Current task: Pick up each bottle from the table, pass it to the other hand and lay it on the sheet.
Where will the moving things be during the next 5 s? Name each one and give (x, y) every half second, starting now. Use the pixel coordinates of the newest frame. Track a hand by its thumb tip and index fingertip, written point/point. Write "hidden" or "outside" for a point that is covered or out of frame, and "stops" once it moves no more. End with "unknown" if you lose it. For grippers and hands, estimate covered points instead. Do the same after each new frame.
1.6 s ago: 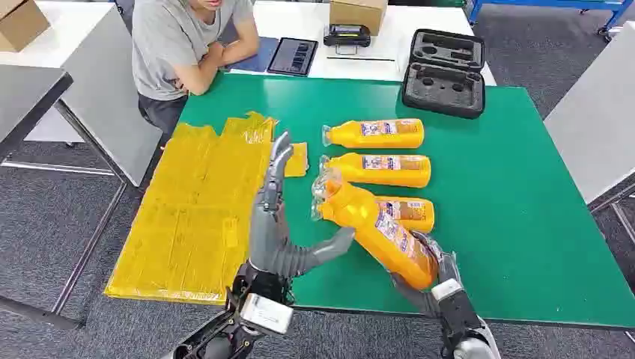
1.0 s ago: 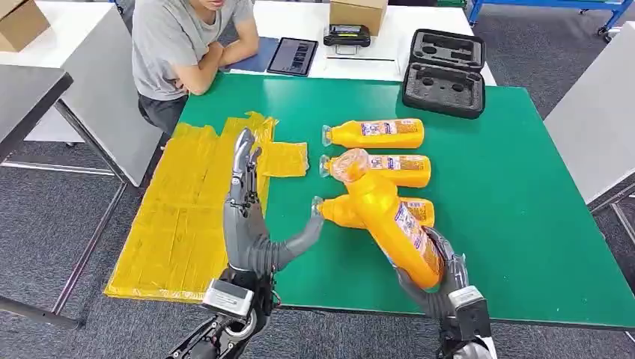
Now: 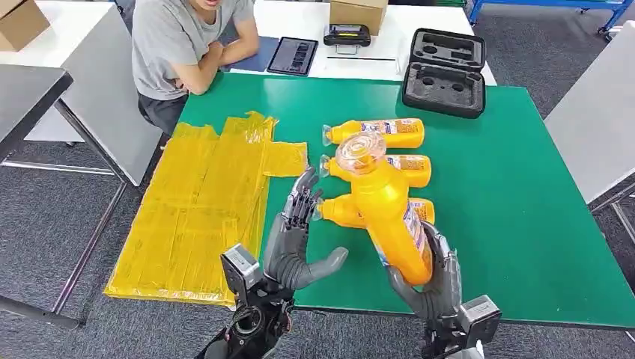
orange detergent bottle: (389, 212) (372, 208) (354, 205) (333, 202) (325, 203) (309, 208) (309, 208) (310, 210) (315, 210) (323, 206) (331, 203)
left robot hand: (345, 251)/(312, 169) (348, 251)/(313, 171) (349, 250)/(312, 173) (342, 240)/(297, 171) (339, 236)/(290, 175) (337, 235)/(282, 184) (338, 236)/(282, 184) (338, 238)/(283, 187) (340, 241)/(287, 188) (345, 245)/(295, 188) (349, 249)/(304, 188)
right robot hand: (389, 268)/(422, 221) (376, 263)/(406, 216) (362, 260)/(389, 211) (342, 260)/(367, 211) (336, 260)/(360, 211) (325, 265)/(344, 212) (325, 265)/(344, 211) (329, 267)/(347, 213) (333, 267)/(351, 213) (340, 265)/(357, 210) (346, 263)/(363, 206)

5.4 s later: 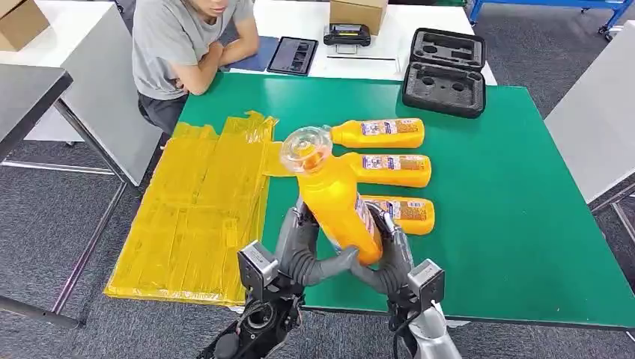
orange detergent bottle: (336, 198) (336, 195) (335, 193) (337, 192) (338, 194) (343, 202) (340, 200) (327, 193) (315, 187) (287, 176) (253, 168)
left robot hand: (355, 251)/(309, 187) (359, 247)/(310, 185) (361, 246)/(311, 183) (361, 245)/(312, 182) (353, 234)/(312, 182) (356, 241)/(318, 192) (354, 236)/(312, 186) (336, 225)/(308, 175) (316, 214)/(306, 165) (291, 201)/(289, 153) (258, 190)/(263, 145)
right robot hand: (350, 262)/(367, 203) (349, 261)/(366, 200) (348, 261)/(364, 199) (348, 261)/(365, 200) (343, 261)/(366, 202) (348, 266)/(373, 207) (358, 272)/(384, 195) (365, 269)/(396, 193) (374, 267)/(409, 195) (379, 266)/(418, 198) (377, 267)/(417, 201)

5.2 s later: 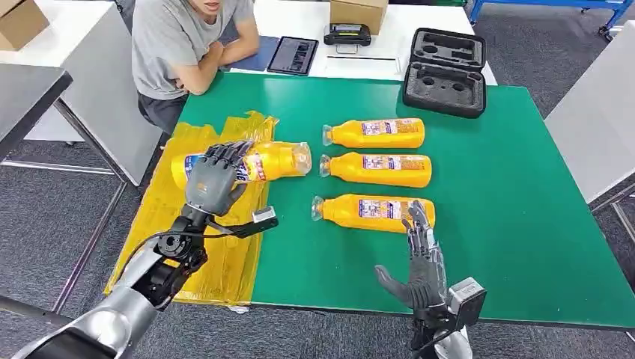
orange detergent bottle: (239, 165) (213, 171) (214, 186) (217, 193) (219, 197) (217, 201) (212, 201) stops
left robot hand: (245, 186)/(253, 142) (219, 189)/(229, 148) (220, 203)/(232, 166) (222, 211)/(234, 175) (224, 214)/(237, 178) (218, 218)/(235, 182) (214, 221)/(230, 178) (223, 220)/(237, 165) (241, 220)/(253, 155) (267, 230)/(267, 159) (267, 240)/(232, 165)
right robot hand: (376, 268)/(416, 201) (367, 270)/(404, 204) (359, 269)/(393, 203) (354, 269)/(388, 203) (354, 268)/(387, 203) (351, 266)/(384, 203) (350, 265)/(381, 203) (351, 266)/(384, 205) (355, 269)/(390, 207) (364, 272)/(404, 211) (393, 263)/(443, 215)
human hand on the left: (214, 45)/(222, 48) (214, 45)/(222, 48) (214, 45)/(222, 48) (214, 45)/(222, 48) (214, 45)/(222, 48) (214, 45)/(222, 48) (214, 45)/(222, 48) (214, 44)/(222, 47) (215, 42)/(223, 44) (220, 35)/(228, 35) (281, 160)/(284, 176)

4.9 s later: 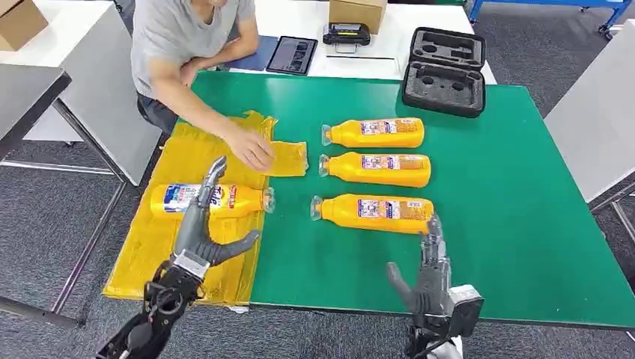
orange detergent bottle: (210, 200) (210, 200) (210, 200) (217, 173) (224, 146) (231, 119) stops
orange detergent bottle: (375, 213) (380, 235) (384, 259) stops
left robot hand: (258, 233)/(223, 159) (304, 269)/(268, 188) (313, 280)/(275, 195) (312, 276)/(275, 191) (312, 273)/(276, 186) (312, 270)/(277, 181) (316, 269)/(281, 179) (319, 269)/(286, 178) (323, 268)/(291, 178) (326, 270)/(297, 178) (328, 271)/(300, 178)
right robot hand: (390, 264)/(435, 215) (406, 258)/(476, 214) (401, 261)/(480, 221) (398, 270)/(457, 221) (395, 280)/(433, 221) (392, 290)/(410, 221) (401, 291)/(411, 223) (412, 290)/(418, 222) (416, 285)/(421, 219) (419, 283)/(424, 219) (420, 280)/(425, 214)
human hand on the left: (268, 146)/(273, 159) (335, 218)/(330, 244) (287, 183)/(281, 216) (263, 135)/(262, 157) (238, 86)/(243, 98) (214, 38)/(224, 39) stops

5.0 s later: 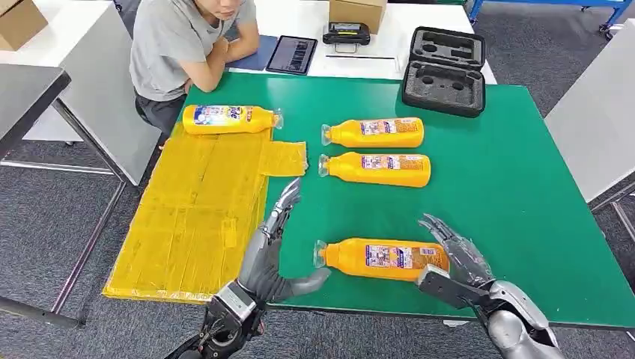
orange detergent bottle: (384, 259) (384, 259) (383, 256) (382, 255) (382, 250) (384, 228) (396, 212) (395, 208) (370, 212) (359, 209) (342, 207)
left robot hand: (328, 271)/(300, 178) (329, 272)/(301, 179) (330, 272)/(302, 180) (330, 273)/(303, 181) (330, 271)/(301, 180) (323, 260)/(288, 172) (305, 241)/(258, 158) (296, 232)/(249, 156) (317, 247)/(288, 173) (335, 258)/(307, 181) (344, 263)/(308, 190)
right robot hand: (420, 280)/(425, 214) (422, 281)/(427, 220) (417, 277)/(419, 225) (417, 277)/(412, 237) (415, 274)/(412, 234) (414, 262)/(419, 221) (420, 254)/(430, 214) (415, 255)/(427, 214) (394, 263)/(405, 216) (383, 260)/(394, 212) (369, 256)/(377, 208)

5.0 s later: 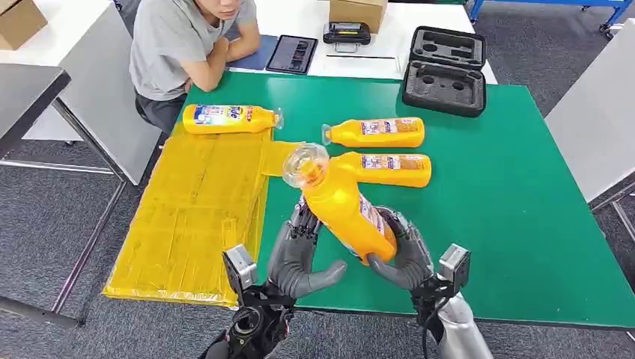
orange detergent bottle: (342, 207) (341, 203) (336, 204) (324, 207) (323, 207) (325, 209) stops
left robot hand: (344, 263)/(308, 190) (345, 257)/(308, 183) (348, 256)/(306, 189) (349, 253)/(302, 203) (349, 253)/(302, 203) (351, 255)/(302, 205) (354, 257)/(303, 207) (354, 257)/(303, 207) (354, 257)/(304, 206) (352, 253)/(304, 206) (351, 251)/(304, 206)
right robot hand: (369, 256)/(377, 208) (358, 253)/(369, 205) (352, 259)/(361, 206) (349, 266)/(353, 209) (348, 266)/(352, 209) (350, 269)/(353, 211) (352, 269)/(355, 210) stops

